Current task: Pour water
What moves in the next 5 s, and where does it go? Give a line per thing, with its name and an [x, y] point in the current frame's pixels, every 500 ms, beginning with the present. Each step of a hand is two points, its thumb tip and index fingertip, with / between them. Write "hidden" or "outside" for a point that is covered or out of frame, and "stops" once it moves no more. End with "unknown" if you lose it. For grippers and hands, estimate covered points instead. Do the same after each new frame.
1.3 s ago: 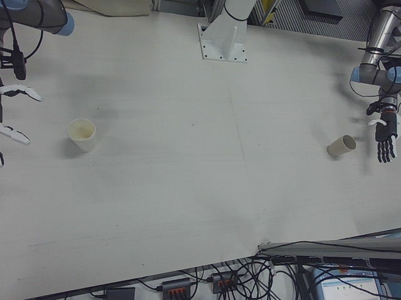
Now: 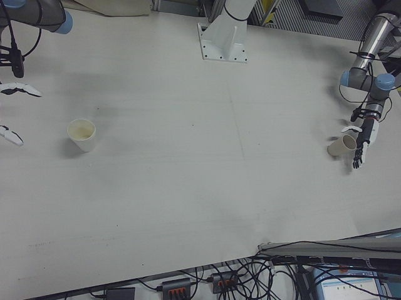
cream paper cup: [82, 135] [82, 135] [82, 135] [82, 135] [82, 135] [85, 134] [92, 130] [102, 126] [136, 126] [171, 126] [264, 111]
beige paper cup: [341, 146] [341, 146] [341, 146] [343, 145] [345, 143] [347, 142] [348, 141] [349, 141] [342, 133] [334, 125] hidden
left robot hand: [42, 95]/[23, 144] [42, 94]/[19, 146] [41, 90]/[18, 142] [47, 94]/[26, 143] [63, 108]/[47, 154] [75, 117]/[68, 158] [83, 118]/[90, 148] [92, 118]/[112, 140] [123, 116]/[147, 151] [153, 114]/[181, 162] [251, 100]/[273, 142]
right robot hand: [341, 131]/[355, 166] [340, 134]/[353, 168] [338, 137]/[345, 160] [339, 136]/[341, 151] [343, 134]/[344, 149] [346, 133]/[347, 148] [347, 133]/[349, 148] [348, 132]/[350, 148] [341, 122]/[342, 140] [334, 113]/[333, 132] [326, 109]/[325, 129]

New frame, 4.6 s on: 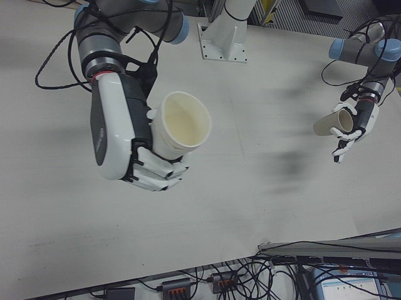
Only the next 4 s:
cream paper cup: [179, 126] [289, 107] [348, 94] [326, 93] [296, 93] [186, 120] [91, 143] [48, 156] [11, 166]
beige paper cup: [333, 123] hidden hidden hidden [314, 113] [325, 120] [334, 126] [339, 132] [343, 137]
left robot hand: [160, 114]/[189, 164] [278, 96]/[299, 135] [343, 84]/[357, 115] [321, 84]/[335, 109] [293, 86]/[305, 106] [183, 108]/[198, 136] [91, 129]/[106, 159] [58, 141]/[69, 159] [30, 152]/[37, 160]
right robot hand: [332, 111]/[331, 130] [324, 109]/[323, 129] [319, 106]/[316, 127] [318, 101]/[312, 123] [318, 98]/[309, 120] [325, 107]/[322, 126] [332, 115]/[333, 131] [336, 122]/[338, 137] [340, 127]/[342, 141]

